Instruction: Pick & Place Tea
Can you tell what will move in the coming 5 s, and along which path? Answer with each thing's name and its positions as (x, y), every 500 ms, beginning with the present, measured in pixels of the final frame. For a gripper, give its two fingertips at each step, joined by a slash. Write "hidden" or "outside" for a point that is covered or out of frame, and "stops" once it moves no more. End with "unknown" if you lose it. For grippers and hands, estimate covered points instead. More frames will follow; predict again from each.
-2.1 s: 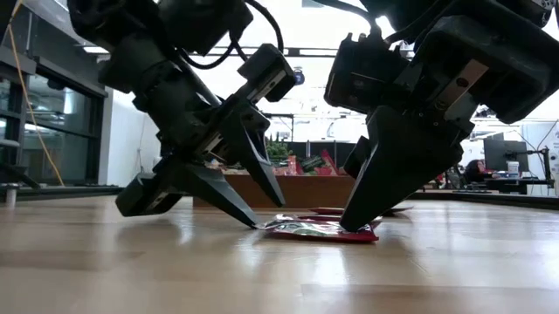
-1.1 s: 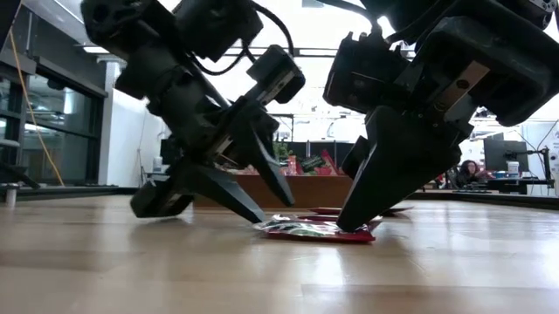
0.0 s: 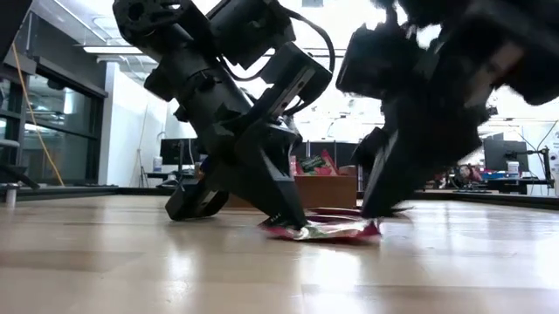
red tea packet: (321, 230) (304, 164) (308, 103) (321, 69) (332, 54) (337, 47) (336, 43) (336, 42) (343, 54) (350, 76) (347, 98)
robot's left gripper: (295, 232)/(295, 232) (285, 187)/(285, 187) (299, 76)/(299, 76) (315, 57)/(315, 57) (319, 50)/(319, 50) (328, 31)/(328, 31) (326, 33)/(326, 33) (325, 33)/(325, 33) (315, 43)/(321, 35) (265, 29)/(277, 25) (245, 0)/outside
robot's right gripper: (368, 219)/(368, 219) (363, 68)/(363, 68) (363, 2)/(363, 2) (370, 3)/(362, 25) (344, 6)/(338, 27) (334, 11)/(330, 31) (331, 14)/(329, 23) (330, 19)/(330, 19) (330, 24)/(330, 24) (343, 68)/(343, 68) (351, 81)/(351, 81)

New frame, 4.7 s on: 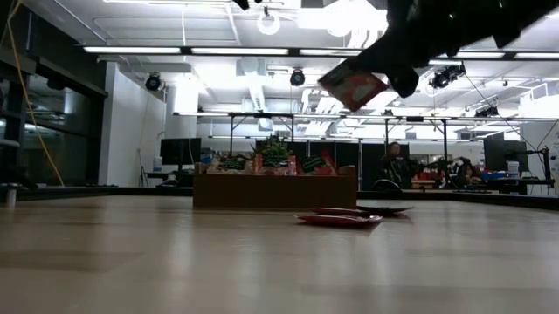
red tea packet: (353, 85) (343, 107) (317, 134) (321, 158) (320, 167) (319, 170) (320, 172) (321, 173) stops
robot's left gripper: (248, 10)/(261, 4) outside outside outside outside outside outside outside outside outside (283, 35)/(305, 18)
robot's right gripper: (348, 66)/(348, 66) (344, 91)/(344, 91) (319, 117)/(319, 117) (318, 142)/(318, 142) (319, 142)/(319, 142) (315, 149)/(315, 149) (313, 149)/(313, 149) (314, 151)/(314, 151) (314, 140)/(315, 147) (326, 107)/(327, 116) (385, 125)/(382, 136)

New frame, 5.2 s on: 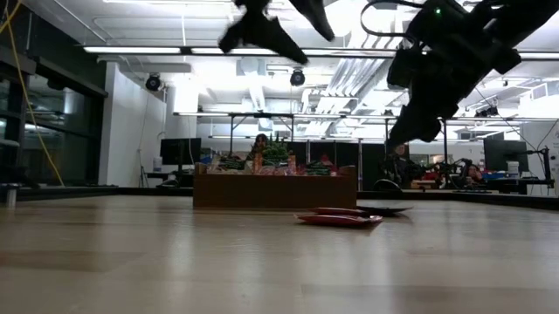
robot's left gripper: (305, 59)/(329, 37) (324, 121)/(351, 94) (334, 161)/(363, 136) (351, 165)/(376, 139) (344, 199)/(372, 175) (345, 195)/(373, 172) (348, 216)/(376, 192) (352, 214)/(380, 189) (352, 214)/(380, 189) (360, 209)/(363, 207) (360, 208)/(360, 208)
robot's right gripper: (389, 135)/(386, 143) (395, 148)/(395, 148) (387, 184)/(387, 184) (386, 202)/(386, 202) (402, 217)/(402, 217) (401, 215)/(401, 215) (393, 207)/(393, 207) (388, 203)/(388, 203) (372, 225)/(372, 225) (372, 225)/(372, 225) (375, 192)/(375, 192)

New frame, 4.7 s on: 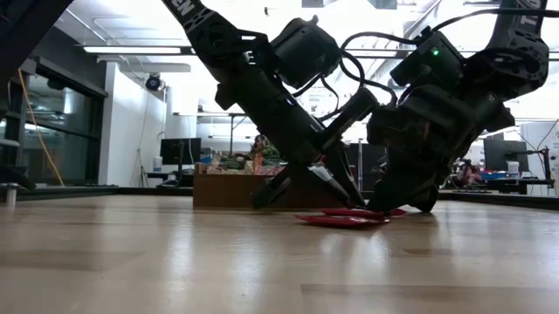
red tea packet: (377, 209) (380, 203) (363, 164) (341, 116) (328, 88) (330, 87) (336, 87) (343, 87) (348, 86) hidden hidden
robot's left gripper: (361, 208)/(362, 208) (364, 205)/(364, 205) (375, 149)/(375, 149) (320, 84)/(320, 84) (309, 91)/(309, 91) (318, 89)/(318, 89) (324, 87)/(324, 87) (321, 88)/(321, 88) (297, 78)/(300, 75) (336, 30)/(343, 24) outside
robot's right gripper: (373, 225)/(373, 225) (376, 162)/(376, 162) (397, 108)/(396, 108) (405, 86)/(404, 88) (374, 56)/(368, 73) (353, 58)/(346, 82) (336, 62)/(331, 81) (335, 75)/(335, 76) (348, 70)/(348, 71) outside outside

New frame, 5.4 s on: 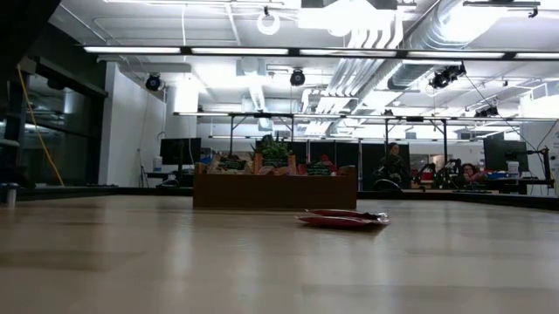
red tea packet: hidden hidden hidden hidden hidden hidden (378, 5) (368, 18) (361, 26) (359, 24) (355, 16)
robot's left gripper: outside outside outside outside outside outside (367, 4)/(367, 4) (353, 19)/(353, 19) (350, 21)/(350, 21) (350, 21)/(350, 21) (345, 9)/(345, 9)
robot's right gripper: outside outside outside outside outside outside outside outside (368, 2)/(361, 11) (365, 5)/(359, 14) (359, 10)/(359, 11)

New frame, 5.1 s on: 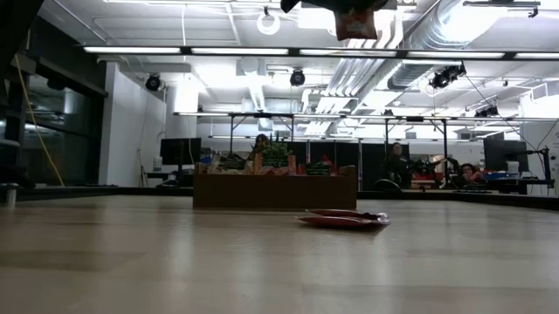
red tea packet: (355, 15) (355, 17) (359, 44) (339, 97) (317, 139) (319, 157) (322, 163) (322, 169) (322, 174) stops
robot's left gripper: (344, 10)/(344, 10) (336, 19)/(344, 10) (272, 18)/(281, 12) (222, 48)/(231, 37) (203, 65)/(212, 52) (204, 66)/(212, 53) (204, 65)/(212, 53) (204, 65)/(212, 52) (205, 65)/(213, 50) (232, 76)/(240, 54) (271, 102)/(281, 77)
robot's right gripper: (358, 12)/(358, 12) (357, 13)/(357, 13) (362, 35)/(362, 35) (344, 93)/(344, 93) (320, 138)/(320, 138) (321, 151)/(321, 151) (326, 158)/(326, 158) (324, 159)/(324, 161) (314, 136)/(315, 142) (333, 96)/(334, 105) (356, 141)/(357, 150)

